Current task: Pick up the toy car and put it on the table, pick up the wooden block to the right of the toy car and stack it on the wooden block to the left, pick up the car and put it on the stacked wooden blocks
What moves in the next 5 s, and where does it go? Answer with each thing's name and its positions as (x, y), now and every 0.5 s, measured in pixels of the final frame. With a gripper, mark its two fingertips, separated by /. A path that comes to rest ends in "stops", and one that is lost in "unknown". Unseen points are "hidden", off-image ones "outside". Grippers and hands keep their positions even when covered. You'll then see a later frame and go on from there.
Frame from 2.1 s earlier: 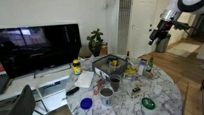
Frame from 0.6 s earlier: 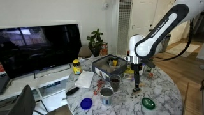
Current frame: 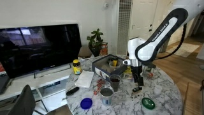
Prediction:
dark toy car: (136, 89) (136, 89) (136, 89) (136, 89) (136, 89) (133, 86) (129, 83) stops
gripper: (136, 83)/(140, 89) (137, 84)/(144, 90) (135, 85)/(143, 91) (134, 87)/(140, 92) (135, 88)/(137, 90) (130, 84)/(132, 86) (128, 83)/(130, 85) (129, 79)/(132, 84) (134, 78)/(138, 85) (136, 79)/(140, 85) (138, 81)/(141, 86)

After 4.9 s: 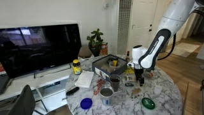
wooden block: (141, 85) (141, 85) (141, 85) (141, 85) (141, 85) (141, 85) (140, 85) (139, 86) (137, 88) (137, 90) (137, 90)
gripper: (138, 81)/(141, 86) (139, 82)/(142, 87) (138, 80)/(142, 87) (138, 79)/(142, 86) (139, 81)/(144, 87) (140, 82)/(143, 88) (140, 84)/(141, 86) (138, 84)/(139, 86) (136, 88)/(138, 90) stops

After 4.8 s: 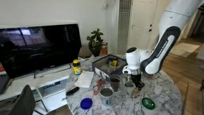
dark toy car: (129, 85) (129, 85) (129, 85) (129, 85) (129, 85) (129, 85) (130, 85) (132, 86) (134, 85) (136, 86) (137, 87)
gripper: (137, 88)/(140, 90) (136, 88)/(138, 90) (135, 88)/(138, 91) (129, 81)/(134, 88) (129, 78)/(133, 84) (128, 82)/(131, 87) (128, 84)/(129, 86) (129, 85)/(130, 87) (133, 85)/(135, 87) (135, 85)/(137, 87) (136, 86)/(138, 88)

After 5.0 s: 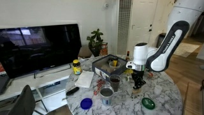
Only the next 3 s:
gripper: (136, 86)/(138, 88) (137, 87)/(139, 89) (136, 87)/(138, 89) (135, 87)/(137, 89) (135, 86)/(139, 90) (131, 79)/(138, 86) (131, 69)/(134, 75)

